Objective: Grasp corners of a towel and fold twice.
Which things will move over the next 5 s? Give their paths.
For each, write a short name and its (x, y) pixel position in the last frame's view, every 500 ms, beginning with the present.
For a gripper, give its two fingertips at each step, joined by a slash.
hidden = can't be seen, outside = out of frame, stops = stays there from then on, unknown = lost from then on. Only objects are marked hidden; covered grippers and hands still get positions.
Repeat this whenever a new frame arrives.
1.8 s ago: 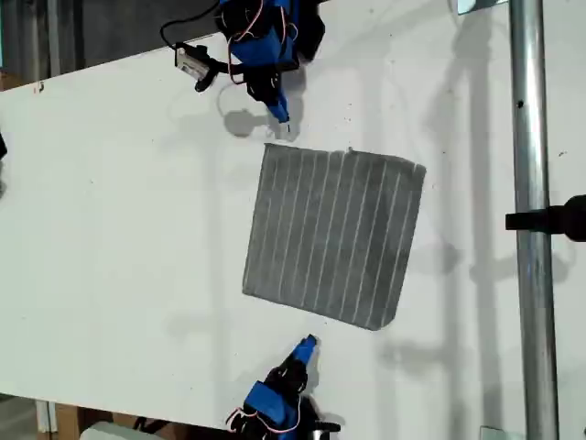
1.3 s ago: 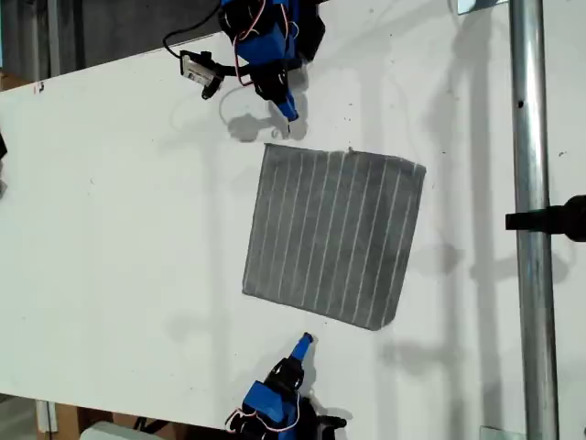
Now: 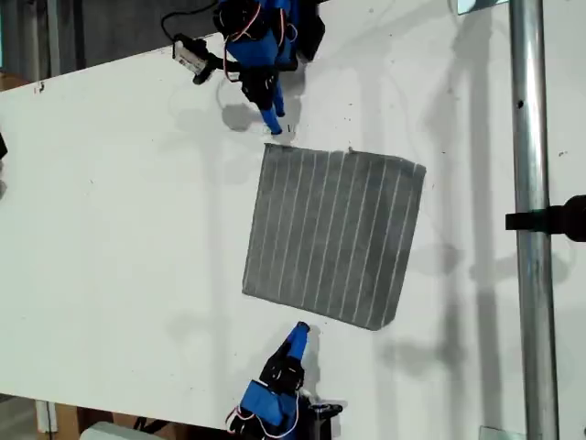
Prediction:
robot's left gripper: (307, 326)/(304, 325) (303, 324)/(300, 324) (303, 325)/(301, 324) (304, 325)/(302, 325) (305, 325)/(303, 325) (305, 325)/(303, 325) (291, 331)/(290, 331) (324, 332)/(324, 332) (363, 321)/(359, 321) (365, 318)/(335, 323) (370, 312)/(351, 317)
robot's right gripper: (281, 115)/(277, 127) (303, 146)/(306, 155) (334, 162)/(336, 165) (353, 150)/(371, 173) (374, 160)/(393, 182) (393, 170)/(399, 176) (389, 178)/(389, 178) (386, 180)/(386, 181) stops

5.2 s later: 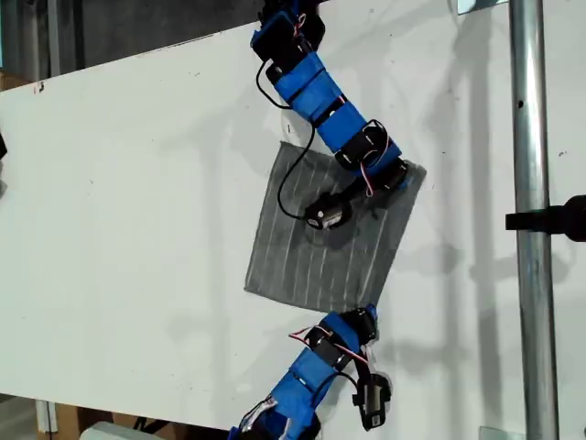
gray striped towel: (331, 233) (340, 236) (346, 238) (317, 236) (288, 235) (282, 231) (283, 233) (283, 234) (283, 234) (283, 234) (281, 249)
robot's left gripper: (371, 308)/(367, 309) (371, 310)/(370, 310) (394, 326)/(394, 326) (315, 304)/(314, 304) (252, 297)/(252, 298) (270, 291)/(270, 292) (283, 302)/(271, 315) (265, 328)/(257, 336) (308, 341)/(304, 340) (311, 343)/(307, 342) (313, 344)/(309, 343)
robot's right gripper: (386, 181)/(386, 182) (388, 183)/(388, 183) (410, 176)/(411, 176) (331, 169)/(331, 169) (258, 166)/(258, 166) (273, 158)/(273, 158) (279, 151)/(288, 164) (265, 109)/(271, 137) (293, 112)/(290, 141) (290, 141)/(285, 166) (293, 172)/(291, 181)

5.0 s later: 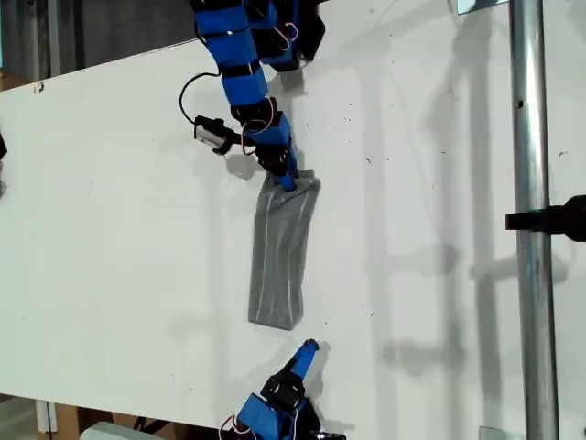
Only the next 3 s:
gray striped towel: (281, 249) (289, 203) (291, 189) (288, 211) (286, 222) (283, 235) (282, 237)
robot's right gripper: (293, 172)/(291, 181) (291, 117)/(291, 118) (280, 147)/(280, 148) (273, 198)/(273, 198) (271, 231)/(271, 231) (259, 256)/(259, 265) (249, 215)/(249, 220)

